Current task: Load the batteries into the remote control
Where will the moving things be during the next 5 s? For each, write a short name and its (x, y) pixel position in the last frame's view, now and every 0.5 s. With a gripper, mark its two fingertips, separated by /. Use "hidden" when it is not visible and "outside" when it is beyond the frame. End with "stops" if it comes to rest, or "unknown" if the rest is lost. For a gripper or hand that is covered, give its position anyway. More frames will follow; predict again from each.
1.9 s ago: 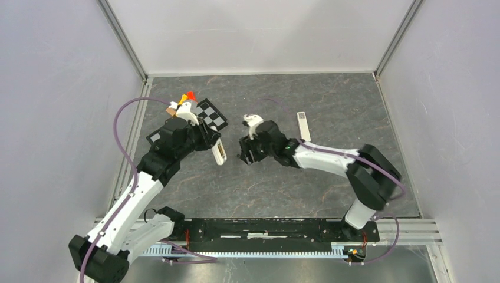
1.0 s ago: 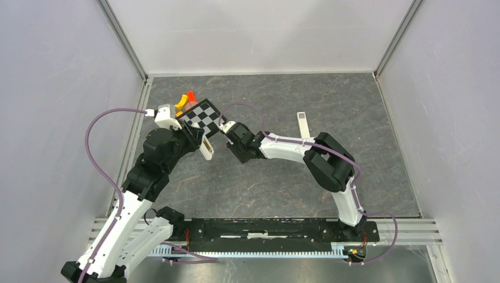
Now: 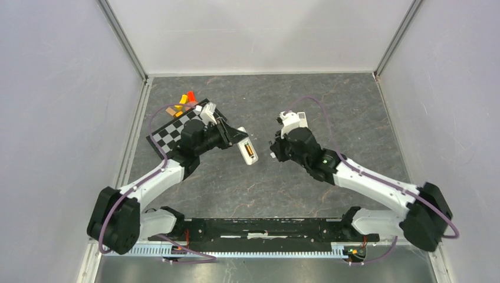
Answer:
white remote control with open battery compartment: (246, 146) (264, 144) (266, 143) (266, 142) (267, 141) (268, 135) (268, 128) (247, 132) (196, 132) (171, 132) (168, 132)
small black and gold battery: hidden (267, 147) (269, 145) (269, 144) (270, 142) (270, 136) (249, 171) (233, 156) hidden hidden hidden
robot's left gripper: (245, 135)/(247, 134) (263, 131)/(265, 131) (266, 130)/(267, 130) (266, 132)/(267, 131) (266, 133)/(267, 131) (266, 123)/(265, 120) (266, 116)/(264, 113) (241, 122)/(243, 119) (184, 124)/(187, 121) (159, 125)/(163, 121) (157, 124)/(161, 121)
robot's right gripper: (272, 146)/(272, 146) (269, 148)/(269, 148) (272, 150)/(272, 150) (270, 150)/(273, 149) (265, 147)/(276, 142) (273, 141)/(286, 136) (274, 134)/(283, 131) (264, 144)/(279, 142) (222, 148)/(238, 141) (205, 159)/(221, 150) (196, 157)/(211, 148)

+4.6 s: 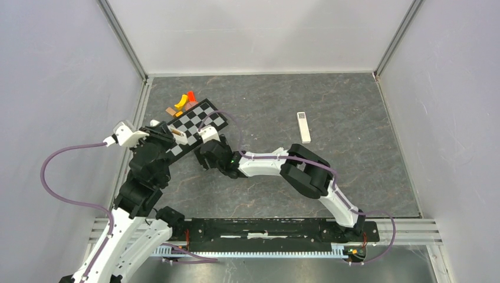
white remote control with open battery compartment: (170, 132) (168, 132) (164, 131) (163, 130) (165, 129) (170, 129) (171, 129) (171, 129) (182, 128) (192, 127) (199, 129)
robot's left gripper: (159, 125)/(163, 121) (157, 124)/(161, 121) (153, 121)/(157, 118) (152, 121)/(156, 118) (154, 121)/(158, 118) (161, 120)/(165, 117) (161, 120)/(165, 117) (161, 120)/(165, 117) (163, 120)/(167, 117) (194, 117)/(198, 116) (200, 119)/(204, 118)
robot's right gripper: (204, 159)/(219, 150) (195, 157)/(210, 148) (184, 161)/(199, 150) (191, 155)/(199, 150) (204, 153)/(204, 153) (228, 152)/(229, 151) (198, 158)/(213, 149) (198, 151)/(204, 148) (216, 151)/(216, 151) (266, 155)/(266, 155) (269, 164)/(271, 164)

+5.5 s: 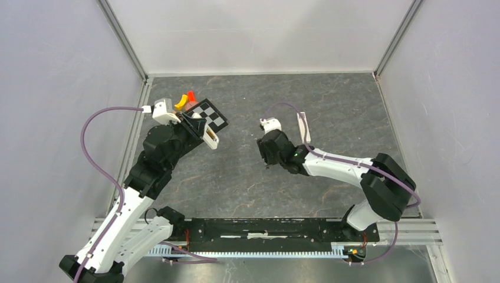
white remote control with open battery compartment: (205, 131) (205, 132) (205, 131) (208, 132) (209, 133) (211, 136) (214, 139) (222, 144) (235, 148) (249, 153) (253, 154)
robot's left gripper: (200, 120)/(204, 118) (199, 120)/(203, 119) (200, 120)/(204, 118) (202, 120)/(207, 119) (204, 121)/(208, 120) (204, 121)/(208, 120) (204, 124)/(208, 123) (224, 141)/(227, 140) (244, 145)/(246, 144) (250, 143)/(252, 142) (251, 144)/(254, 143)
robot's right gripper: (264, 155)/(275, 151) (271, 164)/(271, 152) (269, 168)/(265, 156) (265, 164)/(264, 161) (265, 163)/(266, 156) (264, 160)/(264, 159) (264, 159)/(264, 159) (274, 163)/(274, 163) (269, 157)/(269, 157) (261, 159)/(261, 159) (259, 161)/(259, 161)

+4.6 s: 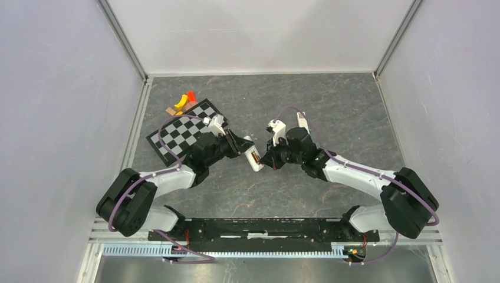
white remote control with open battery compartment: (252, 154) (253, 154) (253, 154) (253, 153) (253, 151) (252, 145) (248, 138) (243, 134) stops
small black and gold battery: (257, 159) (257, 158) (257, 157) (257, 156) (257, 154) hidden (252, 140) (247, 135) stops
robot's left gripper: (251, 143)/(253, 142) (252, 144)/(254, 143) (252, 143)/(254, 142) (250, 142)/(252, 140) (249, 142)/(251, 139) (248, 134)/(248, 131) (244, 128)/(243, 126) (237, 123)/(236, 121) stops
robot's right gripper: (260, 160)/(260, 160) (258, 161)/(258, 161) (256, 158)/(256, 158) (254, 155)/(256, 153) (252, 152)/(254, 150) (252, 137)/(256, 134) (254, 131)/(267, 124) (257, 133)/(265, 129) (251, 136)/(257, 134) (249, 137)/(254, 136) (249, 136)/(254, 136)

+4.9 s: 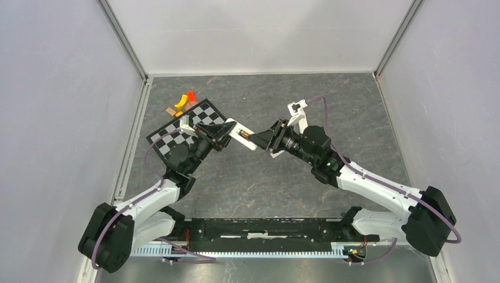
white remote control with open battery compartment: (242, 134) (245, 140) (246, 146) (249, 160) (250, 165) (249, 169) (246, 171) stops
small black and gold battery: (245, 135) (248, 141) (249, 149) (252, 162) (254, 165) (252, 168) (250, 171) stops
robot's left gripper: (237, 124)/(236, 122) (240, 129)/(240, 127) (242, 134)/(244, 134) (246, 151)/(248, 149) (244, 159)/(249, 153) (239, 165)/(249, 152) (227, 173)/(238, 159) (215, 171)/(230, 160) (220, 163)/(235, 154) (228, 159)/(243, 152) (229, 160)/(243, 153)
robot's right gripper: (249, 136)/(254, 136) (249, 141)/(258, 139) (254, 147)/(267, 138) (263, 157)/(279, 147) (273, 157)/(290, 151) (277, 158)/(293, 154) (281, 149)/(291, 147) (282, 147)/(285, 146) (282, 145)/(282, 145) (282, 147)/(283, 146) (280, 150)/(283, 149)

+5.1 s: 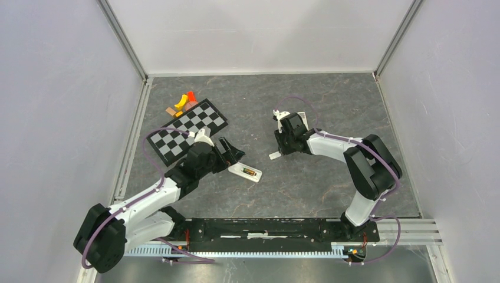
small white battery cover: (275, 155) (276, 155) (275, 155) (271, 152) (266, 151) (264, 149) (266, 135) (269, 124) (268, 124) (270, 124) (273, 122)
robot's left gripper: (228, 160)/(243, 153) (228, 160)/(243, 152) (232, 159)/(247, 152) (248, 154)/(260, 150) (259, 157)/(263, 155) (264, 153)/(264, 153) (264, 139)/(264, 139) (267, 123)/(267, 123) (266, 124)/(266, 124) (266, 125)/(267, 126) (259, 111)/(269, 135)
robot's right gripper: (280, 150)/(283, 149) (282, 151)/(283, 150) (282, 151)/(282, 151) (275, 146)/(275, 146) (270, 149)/(270, 149) (270, 150)/(270, 150) (272, 137)/(280, 137) (270, 126)/(273, 133) (273, 121)/(274, 128) (272, 122)/(272, 122) (275, 117)/(275, 117)

